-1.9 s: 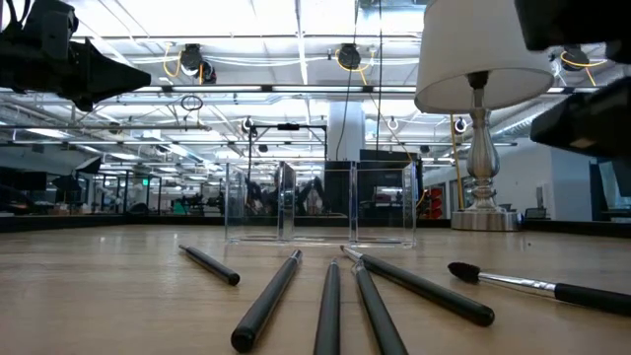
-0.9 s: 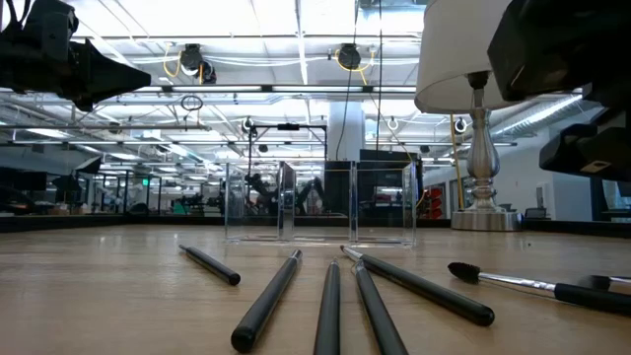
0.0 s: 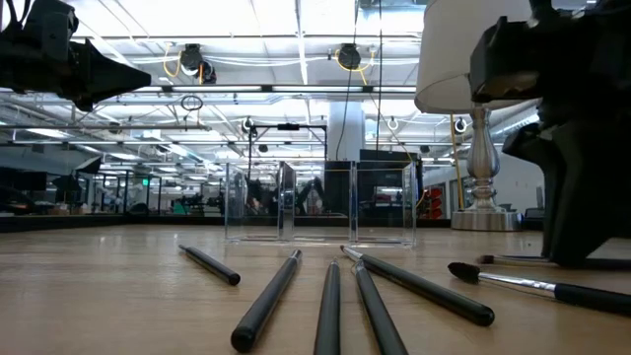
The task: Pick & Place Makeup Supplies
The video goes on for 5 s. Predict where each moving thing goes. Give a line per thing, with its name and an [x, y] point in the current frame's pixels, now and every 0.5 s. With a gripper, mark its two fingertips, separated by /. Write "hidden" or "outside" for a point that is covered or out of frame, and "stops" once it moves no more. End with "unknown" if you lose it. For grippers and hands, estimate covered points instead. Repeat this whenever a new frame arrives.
robot's right gripper: [576, 271]/[576, 271] [592, 274]/[592, 274] [595, 275]/[578, 273] [526, 225]/[510, 231] [488, 222]/[476, 227] [491, 260]/[478, 261] [513, 276]/[500, 276] [523, 282]/[513, 282] [540, 289]/[526, 287] [538, 290]/[537, 290] [513, 269]/[513, 269]

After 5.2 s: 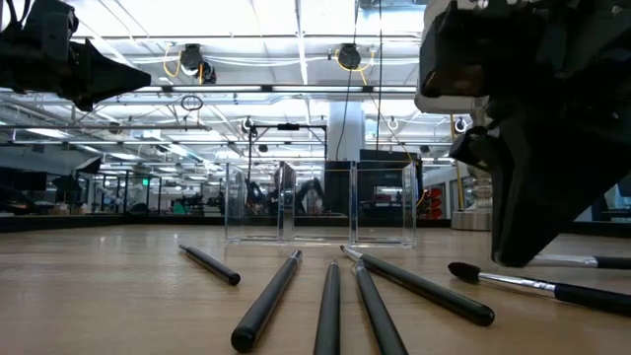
eyeshadow brush with silver ferrule: [579, 261] [563, 236] [487, 132] [411, 29] [334, 37] [350, 81] [368, 114] [364, 128] [364, 159] [367, 185] [368, 190]
robot's right gripper: [503, 249]/[503, 249] [475, 212]/[475, 212] [370, 47]/[370, 47] outside outside [330, 17]/[330, 17] [347, 58]/[347, 58] [345, 82]/[345, 82] [344, 115]/[345, 115] [340, 111]/[344, 116] [340, 68]/[341, 71]

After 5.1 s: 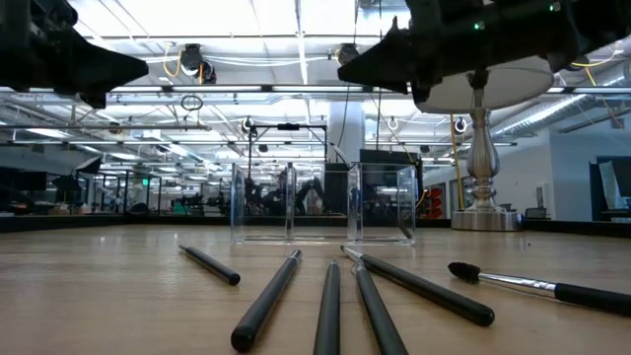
robot's left gripper: [150, 73]/[147, 70] [145, 102]/[140, 100] [152, 110]/[147, 108] [157, 110]/[152, 108] [162, 97]/[158, 95] stops
robot's right gripper: [341, 72]/[342, 72] [375, 92]/[375, 92] [410, 122]/[410, 122] [428, 164]/[428, 165] [413, 186]/[413, 186] [410, 181]/[410, 181] [418, 180]/[418, 180] [449, 88]/[449, 88] [498, 31]/[496, 38] [525, 81]/[512, 147] [540, 212]/[541, 252]

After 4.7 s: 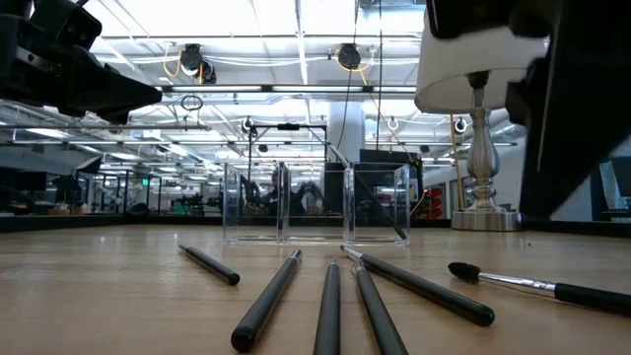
black spoolie brush: [558, 291] [558, 291] [563, 290] [567, 285] [556, 276] [537, 265] [537, 263] [541, 263] [550, 265] [562, 268] [571, 270]
robot's right gripper: [541, 152]/[535, 204] [533, 251]/[535, 282] outside/[555, 342] outside outside [479, 272]/[479, 272] [471, 237]/[471, 237] [534, 235]/[522, 235] [544, 288]/[526, 281] outside outside

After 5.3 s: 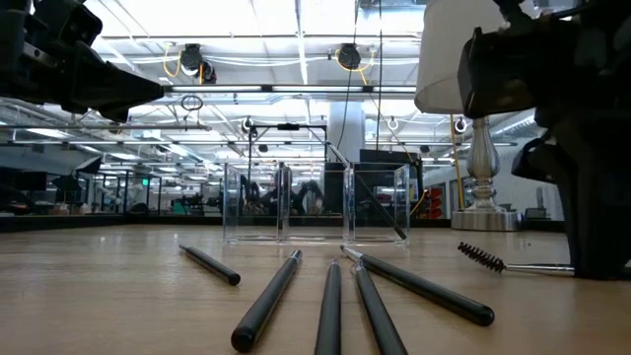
black spoolie brush: [574, 270] [540, 257] [540, 257] [540, 257] [540, 257] [540, 258] [538, 259] [532, 246] [520, 209] [399, 57] [319, 72]
robot's right gripper: [584, 280]/[583, 280] [531, 223]/[531, 223] [528, 153]/[528, 153] [508, 204]/[494, 206] [557, 272]/[524, 264] [563, 320]/[543, 310] [594, 345]/[592, 344] [537, 270]/[537, 270] [503, 216]/[503, 216] [351, 6]/[351, 6] [301, 28]/[301, 28]

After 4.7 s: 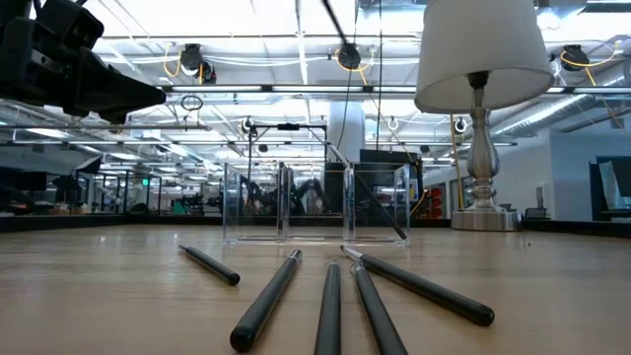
black spoolie brush: [331, 14] [312, 110] [306, 139] [301, 168] [299, 179] stops
fine-tipped black makeup brush: [415, 283] [415, 283] [415, 283] [415, 283] [415, 283] [415, 283] [415, 283] [419, 283] [444, 283] [494, 285] [544, 287]
robot's right gripper: outside [302, 70]/[302, 70] [289, 129]/[289, 129] [290, 123]/[294, 126] [304, 11]/[308, 22] [358, 133]/[358, 134] [363, 142]/[363, 142] [356, 226]/[356, 226] [382, 263]/[382, 263] [478, 276]/[478, 276] [470, 220]/[470, 220]

